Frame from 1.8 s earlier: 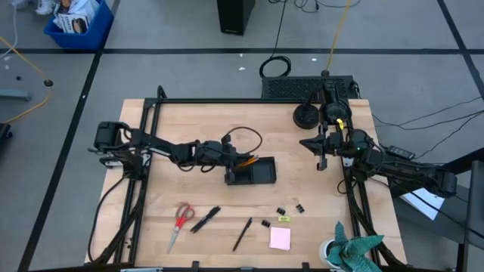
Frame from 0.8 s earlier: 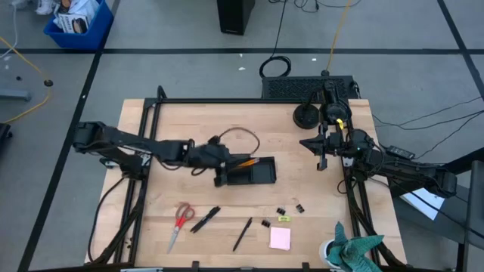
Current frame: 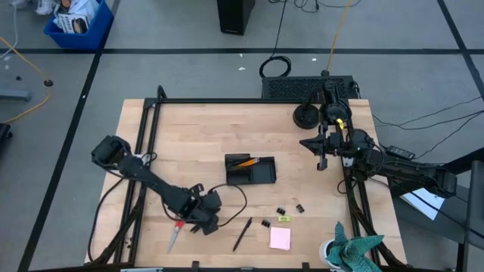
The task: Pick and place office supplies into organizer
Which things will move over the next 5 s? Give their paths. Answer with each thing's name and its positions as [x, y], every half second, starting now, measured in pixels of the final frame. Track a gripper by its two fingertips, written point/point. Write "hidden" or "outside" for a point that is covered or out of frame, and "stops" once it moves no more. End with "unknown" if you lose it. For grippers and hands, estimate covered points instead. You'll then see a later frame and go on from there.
black pen: [205, 218] hidden hidden hidden hidden hidden [212, 209] [222, 191] [239, 171] [249, 154] [237, 155]
robot's left gripper: [213, 207]/[215, 212] [207, 210]/[209, 215] [208, 210]/[211, 215] [206, 212]/[209, 217] [211, 214]/[212, 218] [213, 214]/[213, 215] [220, 194]/[220, 195] [233, 179]/[234, 181] [260, 163]/[261, 165] [258, 154]/[258, 156] [248, 157]/[248, 158]

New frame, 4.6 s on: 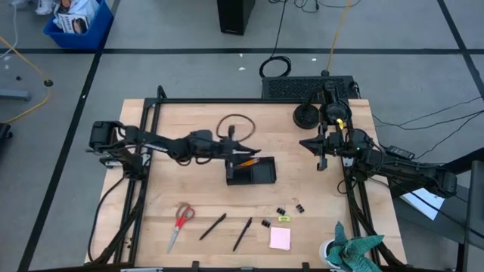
black pen: [245, 153] [237, 155] [236, 157] [238, 159] stops
robot's left gripper: [255, 153]/[255, 155] [247, 157]/[247, 159] [247, 158]/[247, 159] [246, 160]/[247, 161] [246, 160]/[246, 164] [245, 156]/[246, 162] [231, 186]/[232, 192] [224, 223]/[227, 230] [217, 214]/[223, 226] [212, 211]/[218, 222] [214, 216]/[217, 223]

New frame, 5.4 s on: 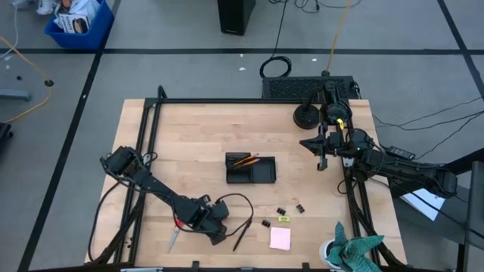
robot's left gripper: [218, 222]/[218, 223] [233, 200]/[234, 201] [251, 161]/[252, 163] [250, 154]/[250, 155] [251, 158]/[251, 160] [247, 158]/[247, 160] [246, 158]/[247, 160] [246, 157]/[247, 163] [245, 158]/[247, 166] [252, 219]/[252, 228] [248, 240]/[248, 249]

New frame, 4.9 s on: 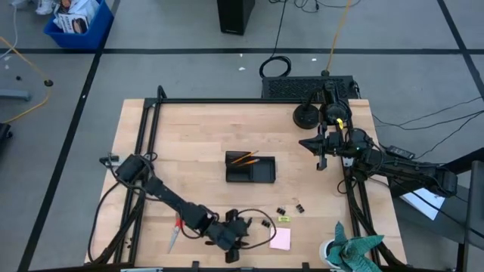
black pen: [243, 234] hidden hidden hidden hidden [217, 237] [219, 237] [219, 234] [217, 231] [214, 230] hidden
robot's left gripper: [249, 238]/[249, 246] [240, 238]/[241, 246] [239, 239]/[240, 247] [228, 248]/[229, 257] [239, 231]/[239, 240] [229, 233]/[230, 242] [219, 234]/[220, 243] [219, 227]/[224, 232] [226, 218]/[229, 226] [227, 219]/[222, 227] [225, 217]/[217, 218]

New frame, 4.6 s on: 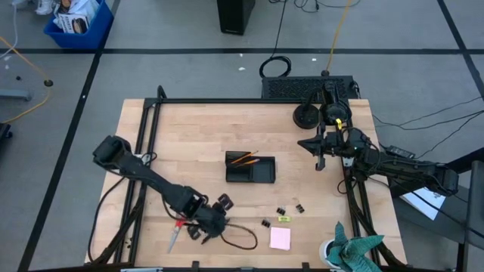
black pen: [214, 230] hidden hidden hidden [216, 231] [216, 231] [222, 233] [231, 232] [242, 227] stops
robot's left gripper: [225, 219]/[218, 225] [224, 219]/[217, 219] [224, 225]/[218, 223] [216, 236]/[209, 233] [217, 236]/[210, 233] [217, 234]/[210, 230] [221, 232]/[214, 232] [239, 225]/[235, 231] [240, 224]/[239, 231] [234, 231]/[234, 232] [239, 229]/[239, 229]

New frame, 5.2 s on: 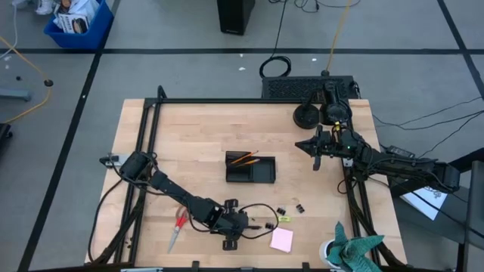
black pen: [243, 227] [223, 237] [222, 238] [222, 238] hidden [226, 231] [235, 205] [238, 173] [239, 155] [242, 157] [244, 157]
robot's left gripper: [240, 228]/[240, 228] [219, 237]/[219, 239] [222, 235]/[221, 244] [232, 230]/[231, 240] [227, 231]/[227, 239] [231, 232]/[231, 233] [246, 207]/[247, 208] [254, 166]/[254, 167] [250, 155]/[250, 157] stops

